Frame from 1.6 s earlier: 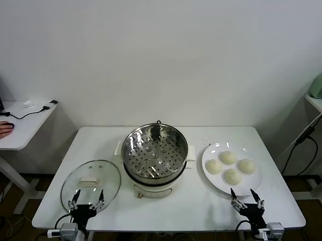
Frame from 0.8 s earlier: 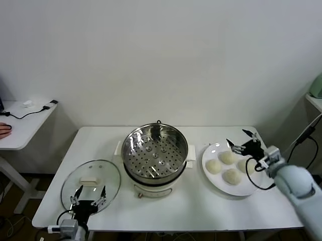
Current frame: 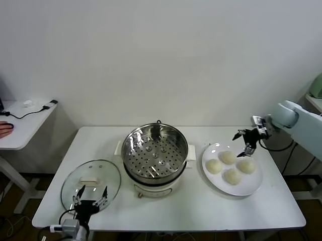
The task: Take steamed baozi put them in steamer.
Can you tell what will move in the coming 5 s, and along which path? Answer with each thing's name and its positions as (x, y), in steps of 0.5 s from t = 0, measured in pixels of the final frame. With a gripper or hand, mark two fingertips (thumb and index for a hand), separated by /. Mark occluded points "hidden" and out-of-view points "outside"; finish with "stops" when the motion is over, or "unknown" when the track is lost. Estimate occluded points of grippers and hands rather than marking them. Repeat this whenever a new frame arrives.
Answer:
white baozi: (228, 158) (228, 157) (227, 157) (226, 150) (201, 130) (175, 132) (165, 140) (159, 141) stops
human hand: (7, 122)/(12, 126) (8, 122)/(12, 126) (8, 122)/(13, 127) (8, 122)/(13, 127) (8, 122)/(12, 127) (8, 122)/(12, 127) (7, 122)/(11, 127) (7, 123)/(10, 127) (1, 130)/(5, 134) (3, 127)/(8, 132) (5, 125)/(9, 130)
robot's right gripper: (235, 145)/(239, 161) (231, 148)/(234, 163) (229, 151)/(231, 164) (226, 142)/(228, 152) (188, 115)/(196, 126) (165, 136)/(178, 141) (155, 139)/(167, 143) (150, 136)/(166, 143) (181, 116)/(197, 128) (223, 137)/(231, 154) (221, 154)/(224, 171)

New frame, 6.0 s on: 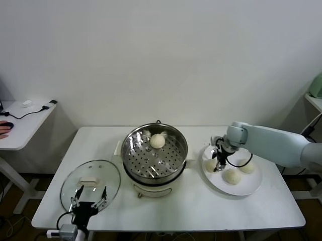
white baozi: (212, 165) (190, 159) (167, 152) (144, 146) (140, 152) stops
white baozi: (232, 176) (232, 176) (232, 176) (232, 176) (232, 176) (232, 176) (232, 176) (232, 176) (232, 176) (232, 176) (227, 164)
robot's left gripper: (83, 187)/(105, 187) (83, 185)/(105, 186) (86, 182)/(108, 183) (87, 180)/(109, 182) (87, 180)/(109, 182) (87, 180)/(109, 181) (87, 178)/(109, 180) (87, 181)/(109, 182) stops
robot's right gripper: (214, 160)/(215, 171) (213, 139)/(214, 150) (167, 122)/(167, 135) (147, 142)/(147, 154) (142, 147)/(141, 160) (148, 138)/(148, 156) (205, 129)/(209, 147) (237, 157)/(242, 175) (237, 167)/(240, 184) (233, 170)/(235, 185) (229, 159)/(232, 171)

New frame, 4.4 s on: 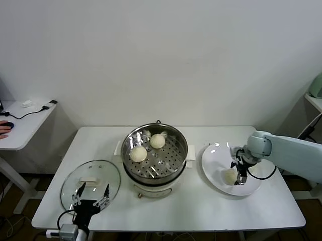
white baozi: (232, 176) (231, 173) (209, 131) (165, 145) (156, 167) (153, 170) stops
robot's right gripper: (233, 169)/(236, 186) (230, 165)/(233, 178) (200, 123)/(207, 136) (157, 147)/(172, 154) (149, 168)/(164, 171) (142, 168)/(163, 171) (175, 132)/(193, 143) (237, 134)/(248, 151) (251, 152)/(257, 169) (248, 158)/(252, 175) (247, 157)/(250, 170)

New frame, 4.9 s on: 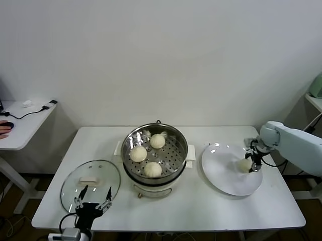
white baozi: (246, 165) (230, 151) (202, 151) (173, 151) (173, 155) stops
robot's left gripper: (87, 186)/(110, 188) (89, 183)/(111, 185) (92, 180)/(114, 182) (91, 181)/(113, 183) (90, 180)/(113, 182) (90, 178)/(113, 181) (88, 174)/(111, 174) (83, 169)/(106, 171) (79, 169)/(102, 171) (67, 168)/(89, 175) (77, 179)/(88, 188)
robot's right gripper: (247, 160)/(251, 173) (225, 130)/(228, 144) (179, 125)/(181, 141) (176, 145)/(177, 160) (174, 147)/(175, 164) (171, 130)/(172, 147) (187, 84)/(177, 99) (228, 95)/(211, 104) (247, 155)/(230, 156) (252, 174)/(233, 172) (254, 174)/(234, 172)

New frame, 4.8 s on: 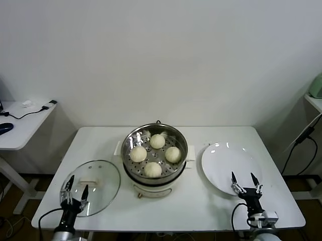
glass lid with white handle: (91, 188) (91, 188) (91, 188) (91, 188) (88, 189) (89, 169) (91, 149) (133, 148) (155, 149) (156, 150) (154, 151)
robot's left gripper: (73, 176)/(87, 185) (80, 177)/(88, 187) (83, 172)/(88, 182) (85, 174)/(87, 179) (85, 177)/(85, 178) (67, 162)/(68, 163) (80, 135)/(81, 136) (127, 131)/(128, 132) (153, 131)/(153, 132) (152, 134)/(152, 135) (150, 136)/(150, 137)
robot's right gripper: (253, 175)/(234, 173) (254, 176)/(235, 173) (254, 177)/(235, 174) (254, 176)/(234, 173) (253, 174)/(233, 171) (256, 171)/(236, 169) (256, 173)/(235, 171) (256, 175)/(236, 173) (260, 174)/(240, 172) (260, 172)/(240, 169) (259, 171)/(239, 168)

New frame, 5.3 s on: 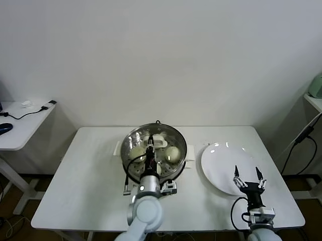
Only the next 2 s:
robot's left gripper: (150, 137)/(150, 138) (149, 133)/(153, 143) (125, 127)/(143, 139) (80, 148)/(102, 152) (80, 167)/(101, 168)
robot's right gripper: (258, 170)/(237, 167) (256, 168)/(235, 166) (253, 168)/(233, 166) (250, 168)/(231, 167) (248, 169)/(228, 168)

